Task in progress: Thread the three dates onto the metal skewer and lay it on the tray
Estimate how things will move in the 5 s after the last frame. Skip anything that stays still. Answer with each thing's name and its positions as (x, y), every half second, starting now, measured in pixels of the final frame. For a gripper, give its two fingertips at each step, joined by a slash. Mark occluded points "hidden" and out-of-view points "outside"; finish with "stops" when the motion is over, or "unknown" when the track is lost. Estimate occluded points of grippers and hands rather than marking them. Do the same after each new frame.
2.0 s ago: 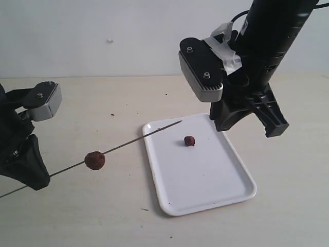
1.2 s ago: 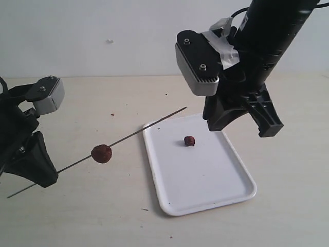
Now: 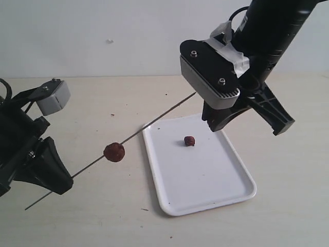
thin metal skewer: (111, 151) (107, 149) (112, 158) (126, 173) (131, 176) (136, 179) (137, 179) (137, 179) (137, 179) (140, 177) (146, 174)
large dark red date: (114, 152) (115, 147) (122, 154) (135, 169) (142, 170) (149, 171) (150, 171) (150, 171) (150, 171) (152, 169) (157, 166)
robot's left gripper: (70, 190)/(70, 192) (72, 189)/(72, 190) (73, 198)/(73, 199) (84, 211)/(84, 213) (94, 207)/(94, 208) (102, 222)/(103, 223) (102, 222)/(102, 223) (102, 222)/(102, 223) (103, 222)/(103, 223) (105, 221)/(106, 222) (111, 219)/(112, 220)
robot's right gripper: (214, 130)/(204, 119) (213, 129)/(204, 118) (238, 107)/(227, 98) (228, 106)/(218, 96) (228, 110)/(219, 100) (226, 108)/(216, 98) (226, 106)/(216, 96) (228, 114)/(218, 104) (227, 103)/(217, 93) (224, 105)/(213, 96) (223, 106)/(211, 97)

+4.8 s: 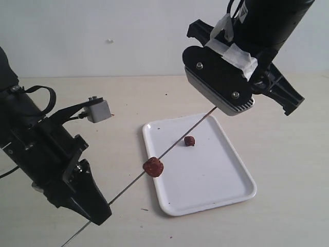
thin metal skewer: (142, 174) (152, 172) (152, 165) (153, 159) (152, 158) (148, 160) (144, 162) (143, 163) (143, 161) stops
large dark red date: (153, 167) (162, 165) (169, 152) (175, 140) (174, 137) (166, 142) (158, 148) (154, 150) stops
robot's left gripper: (108, 220)/(108, 221) (121, 220)/(121, 220) (127, 217)/(127, 217) (137, 191)/(137, 191) (140, 188)/(141, 188) (142, 187)/(142, 188) (140, 188)/(141, 188) (141, 186)/(141, 186) stops
robot's right gripper: (222, 107)/(211, 97) (223, 106)/(212, 96) (219, 108)/(208, 98) (198, 124)/(186, 113) (183, 133)/(172, 122) (166, 142)/(155, 129) (159, 144)/(151, 130) (157, 141)/(149, 127) (155, 139)/(147, 125) (156, 137)/(149, 123) (156, 144)/(142, 114)

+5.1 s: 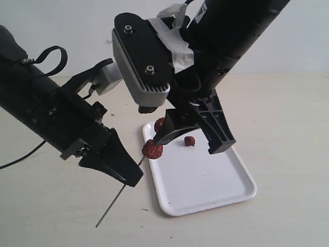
thin metal skewer: (143, 159) (143, 159) (142, 160) (141, 161) (132, 158) (114, 147) (105, 142) (65, 123) (67, 121) (70, 115) (72, 110)
large dark red date: (152, 149) (152, 149) (152, 150) (150, 151) (138, 153) (110, 154) (101, 151) (62, 131) (65, 129) (67, 124) (69, 120)
small dark red date: (162, 127) (162, 127) (162, 128) (161, 130) (150, 132) (124, 136) (114, 134) (74, 115) (76, 114) (77, 110) (78, 105)
robot's left gripper: (140, 184)/(141, 184) (140, 184)/(141, 184) (140, 184)/(140, 184) (137, 186)/(138, 186) (122, 186)/(123, 187) (90, 182)/(90, 183) (87, 177)/(87, 177) (53, 156)/(54, 156) (57, 153)/(58, 153) (61, 145)/(62, 145) (64, 143)/(65, 143)
robot's right gripper: (156, 145)/(141, 112) (165, 132)/(157, 95) (192, 102)/(208, 72) (171, 113)/(202, 98) (174, 94)/(207, 82) (204, 42)/(239, 30) (208, 97)/(238, 81) (199, 135)/(224, 119) (215, 131)/(239, 128) (204, 120)/(227, 118) (177, 127)/(199, 130)

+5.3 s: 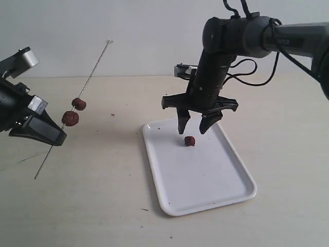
thin metal skewer: (72, 110) (72, 110) (72, 110) (72, 110) (74, 112) (80, 119) (78, 137) (104, 147) (120, 138) (126, 147) (131, 152)
large dark red date: (70, 118) (70, 118) (70, 118) (70, 119) (69, 123) (63, 137) (56, 153) (78, 165) (93, 160) (101, 170) (107, 174)
small dark red date: (79, 104) (79, 104) (79, 104) (79, 104) (80, 109) (79, 124) (74, 143) (99, 154) (116, 145) (125, 153) (131, 157)
lumpy dark red date: (190, 141) (190, 141) (191, 140) (191, 135) (194, 115) hidden (233, 105) (237, 102) (235, 102) hidden hidden
robot's left gripper: (65, 143)/(65, 143) (65, 143)/(65, 143) (65, 143)/(65, 143) (65, 143)/(66, 143) (61, 147)/(61, 147) (43, 158)/(43, 159) (33, 168)/(33, 169) (69, 179)/(69, 180) (80, 175)/(80, 176) (89, 190)/(89, 191) (100, 195)/(101, 196)
robot's right gripper: (178, 132)/(200, 132) (179, 145)/(201, 143) (183, 144)/(196, 143) (185, 146)/(196, 145) (188, 103)/(198, 99) (189, 61)/(195, 52) (239, 117)/(229, 102) (244, 112)/(233, 98) (234, 112)/(223, 98) (236, 100)/(222, 87) (228, 91)/(214, 79)

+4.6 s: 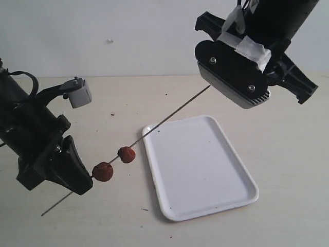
thin metal skewer: (127, 149) (132, 153) (137, 156) (142, 160) (142, 159) (142, 158) (142, 157) (142, 155) (142, 153) (143, 152) (143, 150)
large dark red date: (103, 172) (108, 174) (114, 177) (119, 179) (120, 179) (120, 178) (120, 178) (121, 177) (122, 176) (123, 173) (124, 171)
small dark red date: (126, 155) (133, 157) (139, 159) (145, 161) (145, 160) (145, 159) (145, 158) (145, 157) (146, 155) (148, 152) (149, 150)
robot's left gripper: (90, 191)/(90, 192) (105, 197)/(105, 198) (106, 199)/(106, 200) (107, 200)/(107, 200) (107, 199)/(108, 200) (107, 199)/(108, 200) (108, 198)/(108, 199) (108, 198)/(108, 199) (110, 197)/(111, 198) (112, 193)/(113, 194) (112, 194)/(113, 194)
robot's right gripper: (235, 99)/(220, 87) (223, 88)/(210, 75) (232, 98)/(217, 86) (245, 103)/(228, 92) (237, 95)/(222, 84) (239, 93)/(224, 81) (233, 92)/(219, 80) (224, 93)/(209, 82) (199, 118)/(182, 105) (182, 131)/(165, 117) (170, 140)/(155, 123)

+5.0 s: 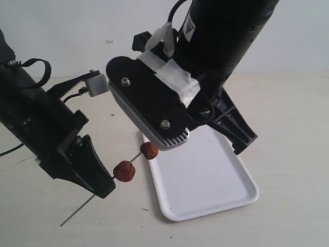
thin metal skewer: (143, 150) (143, 150) (142, 147) (143, 136) (151, 103) (151, 99) (150, 95) (152, 97) (157, 106) (171, 122) (191, 144)
large dark red date: (124, 171) (124, 171) (126, 166) (130, 154) (144, 123) (145, 118) (146, 113) (151, 112) (159, 118) (175, 132) (194, 152)
small dark red date: (149, 150) (149, 150) (149, 145) (151, 133) (156, 99) (156, 94) (155, 89) (156, 90) (158, 99) (171, 115) (190, 136)
lumpy dark red date: hidden hidden hidden hidden (168, 75) (165, 71) (163, 66) (160, 68) (156, 80) (166, 99) (185, 120)
robot's left gripper: (112, 194)/(113, 194) (112, 193)/(113, 194) (116, 185)/(117, 186) (118, 181)/(118, 182) (143, 144)/(144, 144) (151, 130)/(152, 130) (151, 130)/(152, 130) (149, 132)/(150, 132) (157, 112)/(158, 111) (176, 143)/(177, 142) (210, 160)/(211, 159)
robot's right gripper: (170, 140)/(155, 123) (169, 140)/(155, 123) (166, 153)/(148, 124) (152, 115)/(156, 80) (231, 41)/(262, 17) (249, 26)/(261, 16) (319, 50)/(319, 49) (290, 128)/(290, 128) (267, 158)/(267, 158) (272, 161)/(273, 161) (276, 160)/(276, 160)

